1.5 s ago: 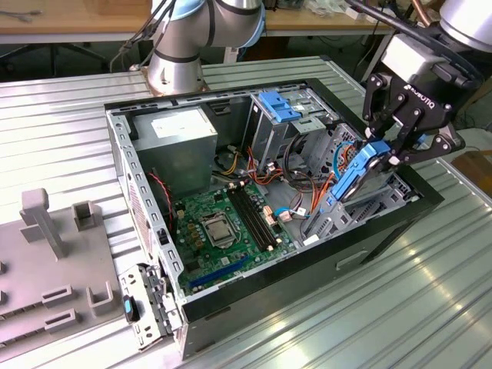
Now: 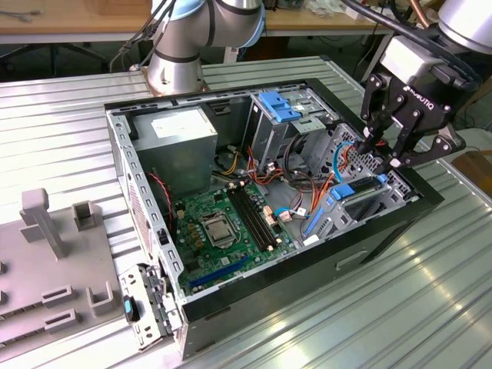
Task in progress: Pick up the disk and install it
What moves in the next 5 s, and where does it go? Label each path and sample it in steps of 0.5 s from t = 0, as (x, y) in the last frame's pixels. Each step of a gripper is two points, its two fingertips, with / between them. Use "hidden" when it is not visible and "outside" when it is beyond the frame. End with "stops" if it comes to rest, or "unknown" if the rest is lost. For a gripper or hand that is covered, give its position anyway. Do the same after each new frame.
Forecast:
gripper: (368, 152)/(382, 167) (367, 151)/(383, 169) (367, 149)/(383, 167) (371, 154)/(379, 163) (375, 158)/(375, 159) (375, 158)/(375, 159) (375, 158)/(375, 159) (375, 158)/(375, 159) (374, 158)/(375, 159) (375, 157)/(375, 158) (377, 155)/(377, 155)

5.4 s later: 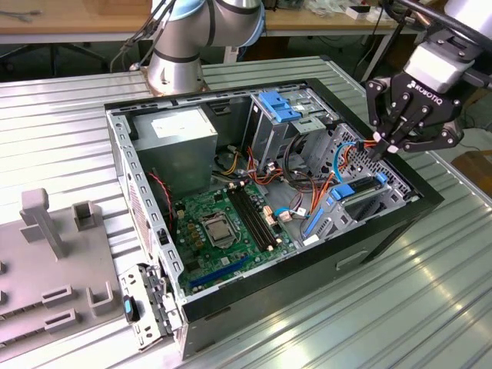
gripper: (378, 154)/(378, 155) (379, 154)/(380, 154) (381, 153)/(382, 153) (385, 152)/(385, 152) (390, 149)/(390, 149) (391, 143)/(391, 143) (382, 134)/(382, 134) (377, 133)/(378, 133) (378, 131)/(379, 131) (385, 130)/(385, 130) (391, 128)/(391, 128)

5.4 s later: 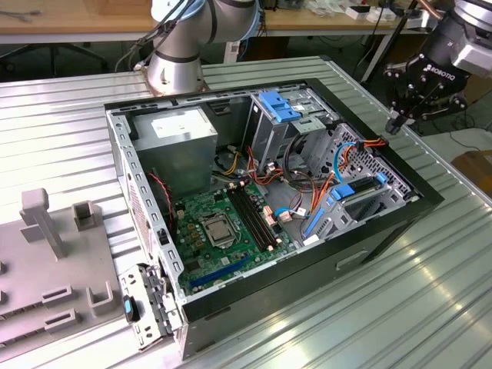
gripper: (392, 128)/(392, 128) (391, 129)/(392, 129) (390, 129)/(391, 129) (390, 129)/(390, 129) (389, 131)/(389, 131) (385, 133)/(393, 135) (382, 135)/(396, 136) (377, 134)/(390, 134) (378, 135)/(391, 135) stops

